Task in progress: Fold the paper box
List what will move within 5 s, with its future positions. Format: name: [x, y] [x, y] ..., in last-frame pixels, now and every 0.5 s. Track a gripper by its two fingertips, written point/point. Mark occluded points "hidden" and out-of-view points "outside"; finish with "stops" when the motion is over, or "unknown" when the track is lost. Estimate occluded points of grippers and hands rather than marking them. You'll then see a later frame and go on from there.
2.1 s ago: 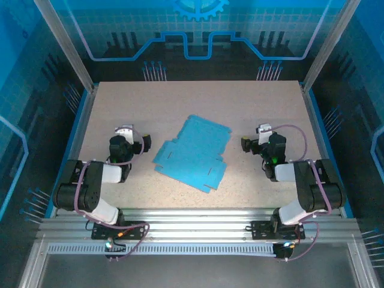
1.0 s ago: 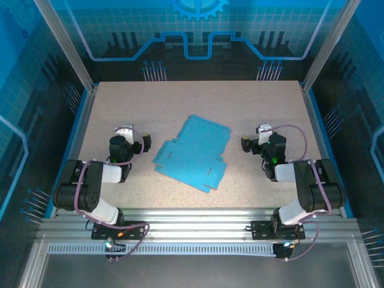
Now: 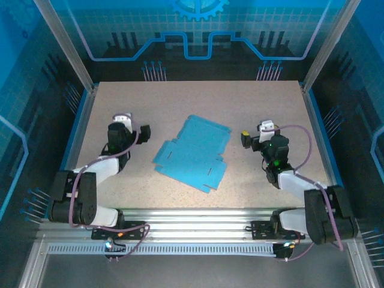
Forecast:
blue and white paper box blank: [193, 154] [193, 154] [193, 154] [193, 154] [193, 154] [193, 153] [194, 153] [192, 151] [183, 146] [166, 145] [155, 146]
robot's left gripper: [125, 127]/[145, 126] [145, 138]/[162, 134] [152, 151]/[168, 148] [157, 146]/[171, 145] [158, 148]/[172, 148] [158, 150]/[172, 150] [161, 151]/[172, 151] [165, 149]/[169, 149] [159, 141]/[162, 141] [138, 139]/[141, 138] [138, 140]/[141, 139]
robot's right gripper: [246, 131]/[267, 126] [220, 137]/[240, 135] [207, 163]/[224, 160] [209, 169]/[225, 166] [209, 173]/[225, 171] [204, 177]/[221, 178] [203, 175]/[220, 178] [203, 175]/[220, 177] [203, 170]/[220, 169] [205, 161]/[222, 154] [207, 167]/[223, 160]

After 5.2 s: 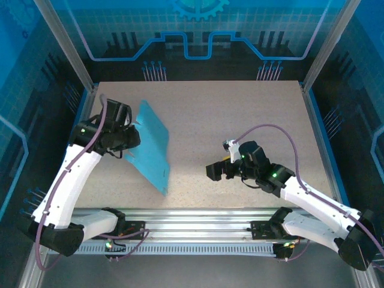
blue and white paper box blank: [150, 146] [137, 151] [137, 153] [142, 154] [142, 154] [145, 155] [151, 158] [157, 162] [168, 164] [168, 164] [176, 163]
robot's left gripper: [131, 140]/[136, 139] [118, 134]/[122, 133] [174, 123]/[186, 122] [136, 135]/[156, 127] [137, 136]/[154, 125] [141, 134]/[157, 124] [142, 137]/[158, 128] [146, 146]/[161, 135] [160, 146]/[175, 135] [149, 142]/[166, 134] [153, 158]/[171, 151]
robot's right gripper: [207, 167]/[223, 160] [211, 168]/[227, 161] [219, 169]/[236, 163] [190, 178]/[205, 171] [152, 166]/[169, 163] [150, 168]/[168, 166] [158, 163]/[176, 164] [172, 152]/[189, 154] [183, 138]/[201, 139] [176, 168]/[194, 166] [185, 160]/[203, 162]

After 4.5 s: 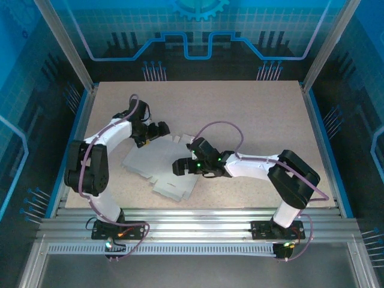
blue and white paper box blank: [168, 164] [176, 163] [180, 162] [179, 162] [180, 161] [190, 165] [196, 168] [196, 168] [196, 168] [196, 167] [199, 163]
robot's left gripper: [149, 142]/[166, 134] [153, 158]/[171, 151] [167, 166]/[182, 157] [164, 148]/[181, 143] [163, 162]/[181, 158] [181, 175]/[196, 167] [173, 153]/[189, 147] [170, 133]/[188, 132] [168, 134]/[182, 136] [171, 138]/[179, 139] [173, 142]/[178, 141]
robot's right gripper: [176, 168]/[194, 166] [185, 160]/[203, 162] [191, 139]/[208, 141] [193, 171]/[210, 169] [200, 169]/[217, 171] [198, 143]/[215, 146] [200, 140]/[218, 139] [199, 164]/[216, 164] [188, 182]/[205, 181] [190, 181]/[207, 180] [197, 170]/[215, 168]

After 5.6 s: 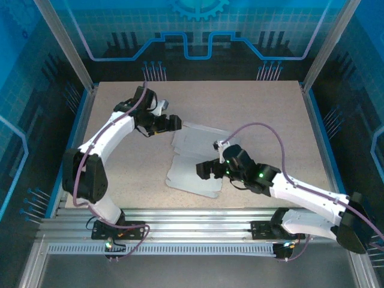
robot's left gripper: [165, 131]/[180, 128] [169, 129]/[185, 126] [172, 124]/[187, 122] [172, 128]/[184, 128] [174, 129]/[181, 128] [176, 137]/[178, 137] [168, 135]/[174, 134] [176, 122]/[190, 116] [178, 127]/[194, 122] [176, 126]/[193, 122] [180, 125]/[196, 121]
robot's right gripper: [199, 165]/[217, 159] [208, 169]/[226, 165] [189, 184]/[207, 178] [188, 189]/[205, 185] [187, 189]/[205, 185] [192, 192]/[210, 186] [194, 190]/[211, 184] [189, 189]/[206, 182] stops

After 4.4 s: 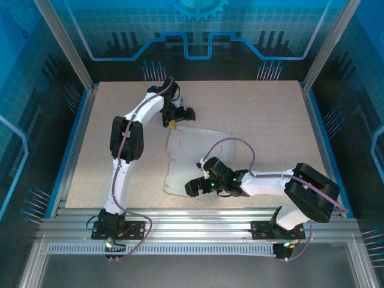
robot's left gripper: [175, 126]/[192, 122] [179, 126]/[195, 121] [183, 126]/[199, 121] [184, 126]/[200, 122] [184, 129]/[201, 127] [184, 130]/[201, 130] [174, 129]/[193, 128] [164, 156]/[183, 153] [168, 157]/[187, 153] [164, 157]/[183, 154] [171, 157]/[189, 154]

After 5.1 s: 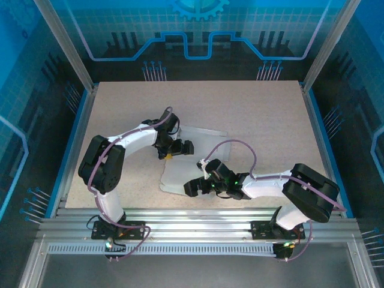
robot's left gripper: [172, 157]/[190, 154] [176, 154]/[194, 152] [169, 152]/[188, 151] [168, 151]/[187, 152] [175, 149]/[193, 149] [175, 151]/[194, 151] [176, 150]/[195, 149] [168, 125]/[184, 124] [171, 127]/[182, 127] [168, 131]/[177, 131] [166, 133]/[172, 133]

